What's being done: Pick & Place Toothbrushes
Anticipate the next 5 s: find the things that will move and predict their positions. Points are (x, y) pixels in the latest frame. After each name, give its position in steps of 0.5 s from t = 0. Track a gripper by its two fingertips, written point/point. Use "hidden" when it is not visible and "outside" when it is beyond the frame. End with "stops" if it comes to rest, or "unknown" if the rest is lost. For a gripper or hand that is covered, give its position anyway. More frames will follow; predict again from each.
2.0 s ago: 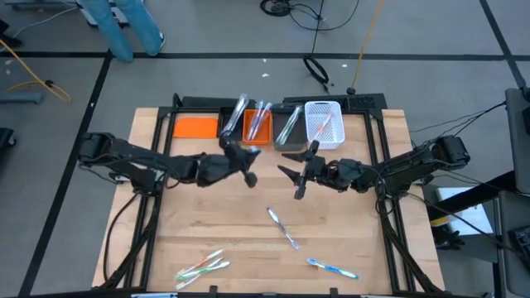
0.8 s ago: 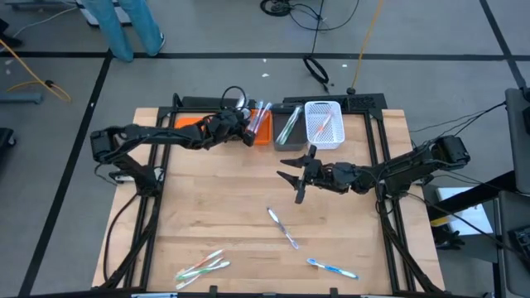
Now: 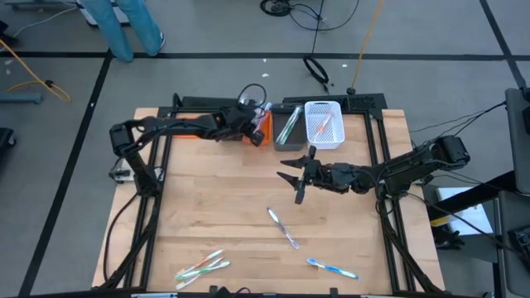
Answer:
blue and white toothbrush: (253, 116) (256, 119) (260, 121) (264, 122) stops
blue and white toothbrush: (333, 268) (333, 268) (333, 268) (333, 268) (333, 268) (333, 268) (333, 268) (333, 268) (332, 267) (331, 265) (326, 257)
robot's left gripper: (255, 126)/(255, 126) (255, 129)/(256, 129) (252, 125)/(256, 128) (250, 124)/(256, 128) (256, 132)/(261, 137) (258, 144)/(262, 151) (257, 169)/(260, 177) (257, 188)/(259, 196) (259, 196)/(261, 204) stops
robot's right gripper: (277, 172)/(280, 162) (277, 172)/(281, 163) (277, 172)/(281, 163) (277, 173)/(281, 164) (283, 201)/(283, 191) (298, 235)/(296, 226) (312, 255)/(311, 246) (317, 268)/(316, 260) (316, 265)/(316, 259) (316, 259)/(316, 259) (313, 253)/(313, 253)

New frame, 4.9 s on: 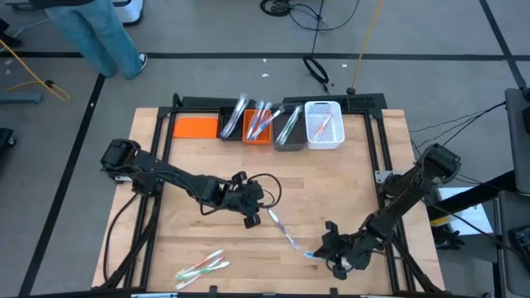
blue and white toothbrush: (328, 262) (320, 237) (309, 214) (304, 199) (299, 191) (297, 190) (295, 188) (284, 180) (270, 149) (251, 115) (253, 116)
robot's left gripper: (261, 194)/(263, 203) (273, 195)/(275, 204) (286, 193)/(288, 203) (293, 190)/(294, 200) (295, 182)/(297, 191) (297, 187)/(297, 188) (296, 187)/(296, 187) (288, 177)/(288, 177) (271, 145)/(272, 145) (261, 120)/(261, 120) (258, 117)/(258, 117)
robot's right gripper: (314, 256)/(314, 256) (307, 231)/(307, 231) (300, 206)/(300, 206) (297, 188)/(297, 188) (293, 182)/(293, 182) (292, 183)/(292, 183) (291, 184)/(293, 178) (293, 185)/(299, 172) (294, 187)/(301, 174) stops

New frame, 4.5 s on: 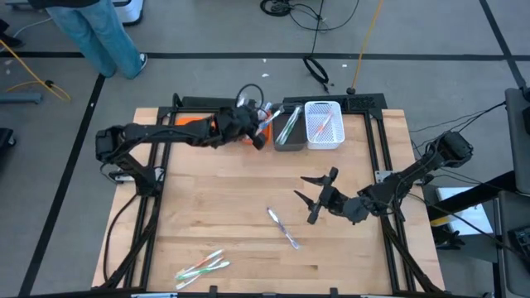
robot's left gripper: (261, 120)/(261, 120) (258, 117)/(258, 117) (255, 119)/(255, 119) (257, 123)/(257, 123) (254, 120)/(258, 124) (254, 124)/(261, 129) (240, 170)/(243, 179) (227, 218)/(228, 229) (213, 241)/(215, 252) stops

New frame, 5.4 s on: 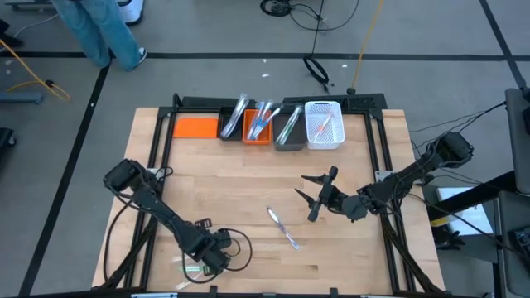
orange and white toothbrush: (198, 256) hidden hidden hidden (273, 182) (275, 183) (275, 182) (276, 182) (281, 177) (298, 159) (321, 131)
robot's left gripper: (216, 246)/(216, 246) (229, 224)/(230, 225) (252, 209)/(252, 210) (271, 187)/(271, 188) (281, 178)/(281, 179) (283, 179)/(283, 179) (284, 175)/(285, 176) (285, 175)/(285, 177) (282, 173)/(283, 179) (267, 163)/(270, 176) (265, 166)/(268, 177)
robot's right gripper: (295, 188)/(301, 177) (295, 189)/(301, 177) (292, 194)/(297, 181) (291, 191)/(296, 178) (287, 189)/(290, 176) (284, 181)/(286, 171) (284, 178)/(285, 173) (284, 175)/(284, 174) (286, 171)/(286, 170) (305, 151)/(306, 150) (331, 123)/(332, 123)

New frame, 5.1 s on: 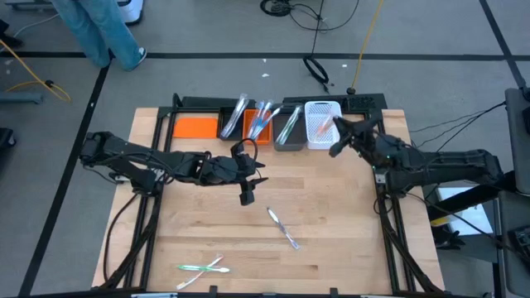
white and pink toothbrush: (200, 273) (200, 273) (200, 273) (200, 273) (200, 273) (200, 273) (200, 273) (200, 273) (200, 271) (201, 267) (202, 263)
robot's left gripper: (265, 166)/(268, 177) (266, 166)/(269, 178) (267, 168)/(270, 179) (267, 168)/(270, 179) (267, 168)/(270, 179) (257, 176)/(260, 187) (238, 203)/(240, 214) (223, 239)/(223, 251) (213, 257)/(214, 269) (214, 260)/(214, 271) (215, 263)/(215, 264)
robot's right gripper: (334, 118)/(335, 118) (335, 108)/(336, 108) (327, 112)/(327, 112) (322, 114)/(324, 113) (323, 115)/(332, 111) (316, 121)/(323, 115) (305, 142)/(309, 135) (300, 164)/(303, 155) (299, 176)/(302, 166) (300, 181)/(302, 171) (300, 181)/(302, 171)

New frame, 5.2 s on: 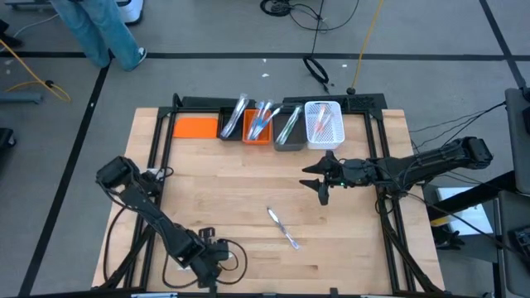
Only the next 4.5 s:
green and white toothbrush: (206, 259) (216, 247) hidden (251, 219) (266, 207) (284, 188) stops
white and pink toothbrush: (203, 262) (217, 249) (230, 250) (236, 252) stops
robot's left gripper: (217, 261)/(217, 261) (230, 246)/(230, 247) (233, 240)/(233, 243) (251, 224)/(251, 224) (278, 205)/(279, 205) (288, 188)/(289, 189) (289, 184)/(289, 186) stops
robot's right gripper: (300, 181)/(302, 171) (300, 182)/(303, 173) (300, 181)/(302, 172) (300, 186)/(301, 177) (301, 192)/(301, 181) (298, 191)/(297, 180) (288, 188)/(289, 176) (282, 194)/(282, 182) (282, 193)/(282, 181) (282, 187)/(282, 186)

